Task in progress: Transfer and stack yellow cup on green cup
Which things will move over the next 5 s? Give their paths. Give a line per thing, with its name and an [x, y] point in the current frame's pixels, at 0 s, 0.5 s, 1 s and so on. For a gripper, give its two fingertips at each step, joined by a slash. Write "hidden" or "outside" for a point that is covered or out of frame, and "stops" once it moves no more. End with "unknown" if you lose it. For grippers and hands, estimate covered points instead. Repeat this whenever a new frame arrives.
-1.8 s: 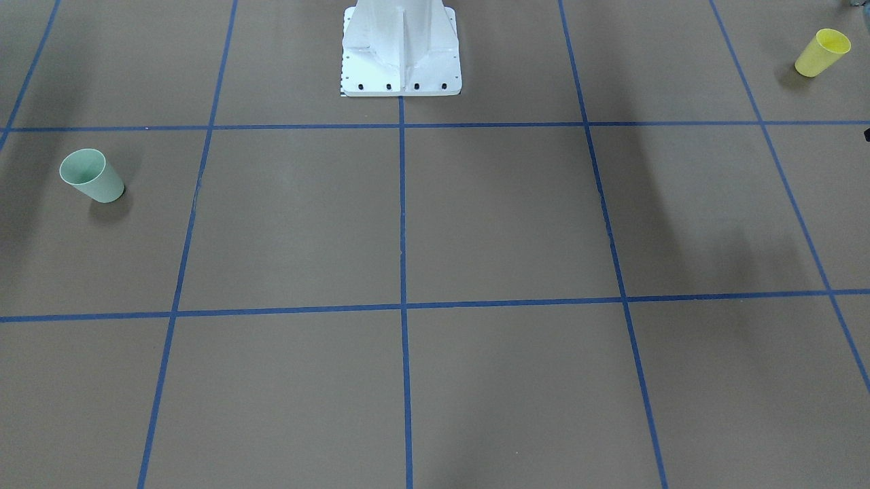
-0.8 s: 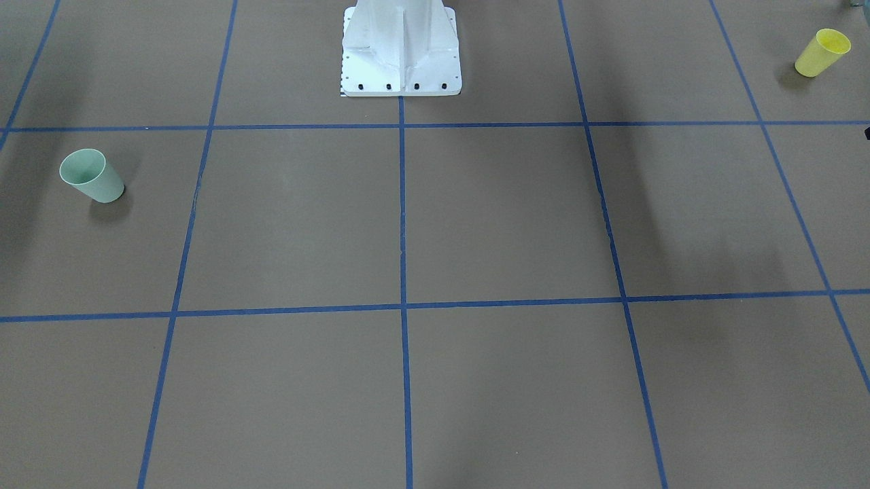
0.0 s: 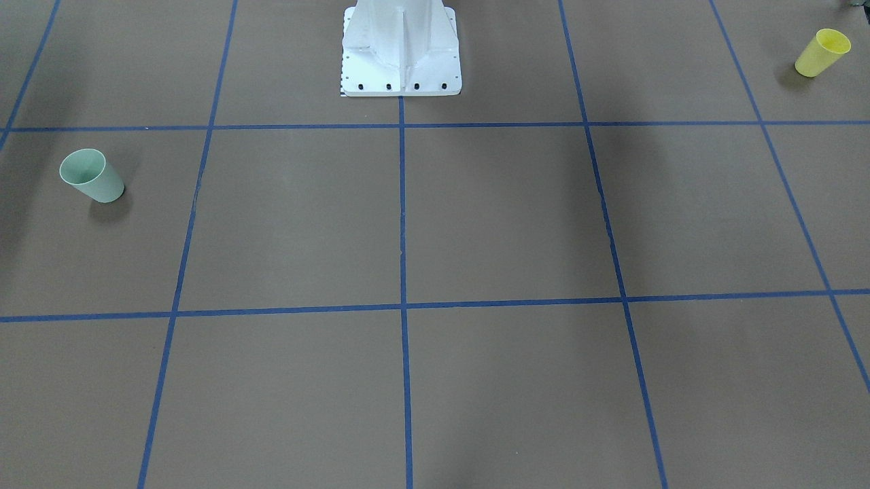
robot's left gripper: outside outside outside outside outside outside outside outside [835, 68]/[869, 94] [827, 67]/[862, 88] [821, 56]/[855, 74]

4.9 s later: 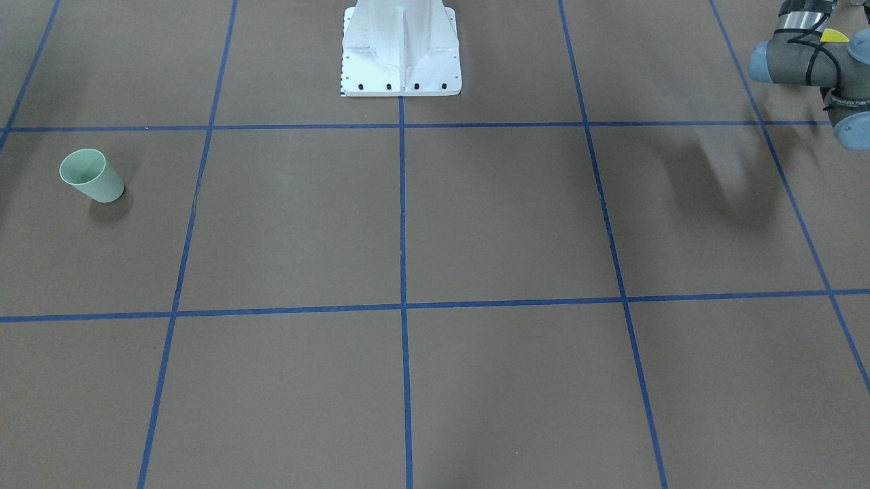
robot's left gripper: [822, 56]/[856, 75] [816, 56]/[849, 73] [816, 56]/[849, 71] [810, 55]/[842, 70] [808, 53]/[838, 68] [811, 52]/[834, 63] [820, 45]/[842, 58] [857, 20]/outside outside outside outside

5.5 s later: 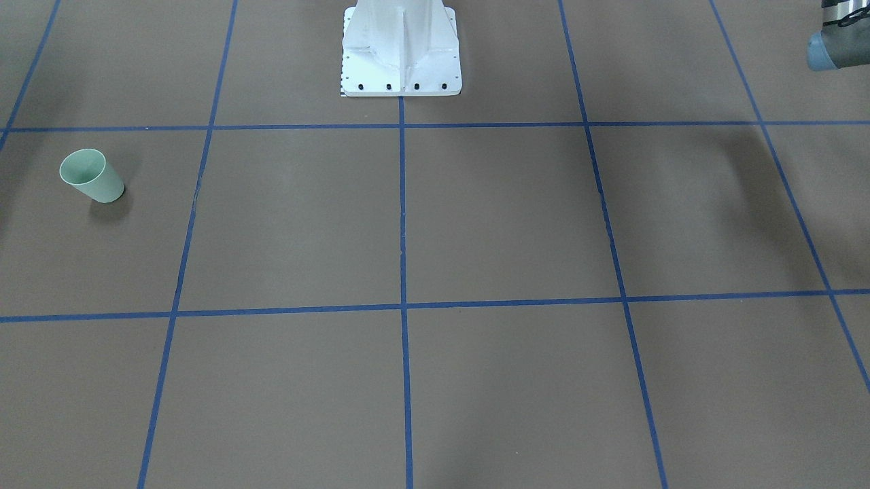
yellow cup: hidden hidden hidden hidden [507, 173] [437, 138] [418, 137] [417, 147] stops
robot's left gripper: outside outside outside [756, 268]/[711, 239] [539, 211]/[513, 173] [434, 160]/[424, 123] [427, 170]/[419, 137] stops
robot's right gripper: outside outside outside outside outside outside [155, 163]/[102, 199] [313, 136]/[258, 158] [388, 118]/[331, 133] [409, 128]/[351, 140] [413, 138]/[357, 148]

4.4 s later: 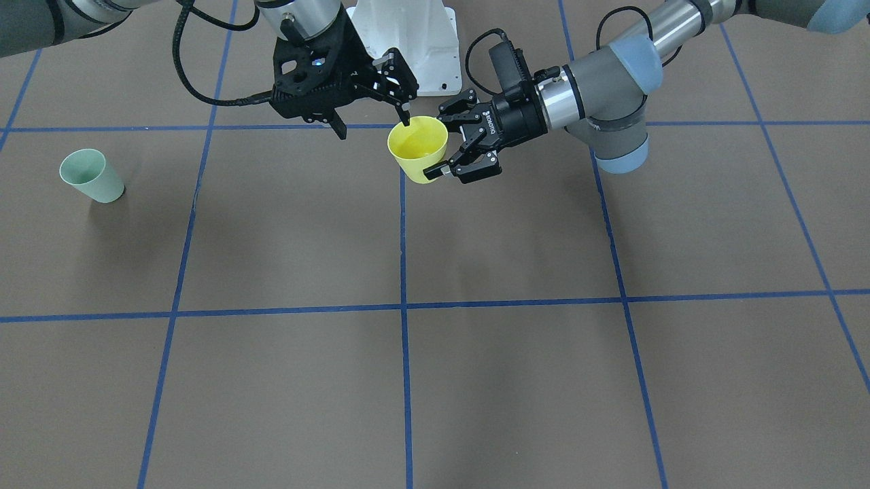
yellow cup: [417, 148] [417, 148] [417, 147] [417, 147] [417, 147] [417, 147] [417, 147] [409, 151] [393, 161] [362, 176] [277, 205]
robot's left gripper: [427, 176]/[420, 143] [427, 175]/[420, 142] [426, 174]/[419, 142] [426, 174]/[419, 141] [425, 175]/[419, 142] [425, 174]/[418, 141] [425, 173]/[418, 141] [426, 174]/[418, 138] [431, 178]/[422, 134] [435, 184]/[423, 140] [488, 243]/[463, 200]
robot's right gripper: [406, 125]/[348, 138] [412, 137]/[356, 147] [416, 145]/[365, 154] [409, 151]/[371, 160] [405, 153]/[376, 161] [404, 153]/[380, 160] [394, 157]/[391, 158] [393, 159]/[390, 159] [387, 160]/[385, 160] [343, 180]/[340, 181] [250, 207]/[248, 207]

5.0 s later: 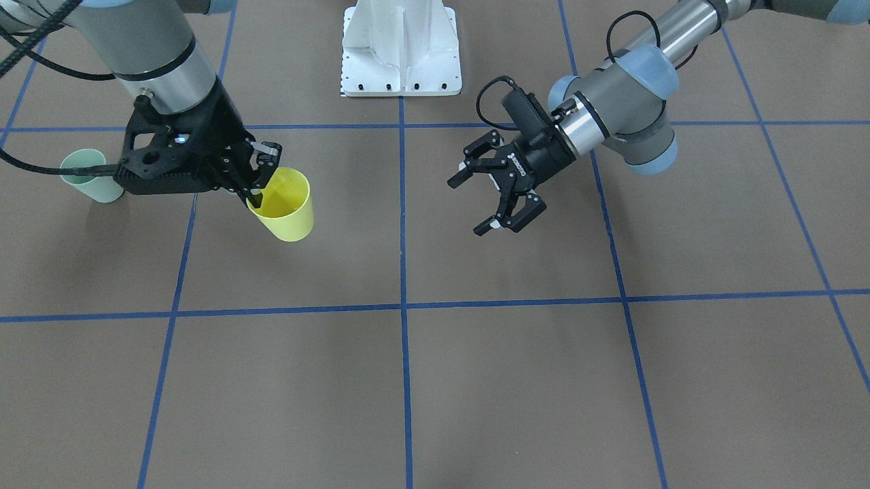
yellow cup: [283, 204] [220, 215] [157, 223] [100, 191] [59, 163] [41, 142] [53, 146] [61, 149] [63, 149] [72, 157] [82, 168]
robot's left gripper: [477, 235]/[454, 191] [619, 303]/[577, 262] [801, 301]/[740, 275] outside outside outside stops
robot's right gripper: [260, 205]/[257, 205] [176, 222]/[173, 222] [131, 224]/[128, 224] [68, 199]/[65, 199] [26, 160]/[23, 161] [15, 145]/[13, 146] [20, 157]/[18, 158] [41, 153]/[38, 153] [42, 152]/[40, 153] [41, 155]/[39, 155] [52, 155]/[44, 157]

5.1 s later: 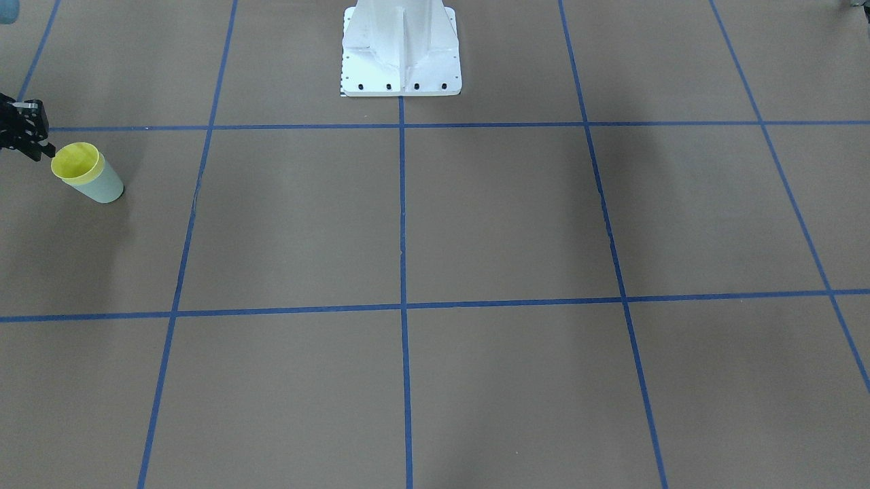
robot's right gripper: [54, 156]/[41, 159] [67, 154]/[22, 165] [17, 167]/outside outside outside stops

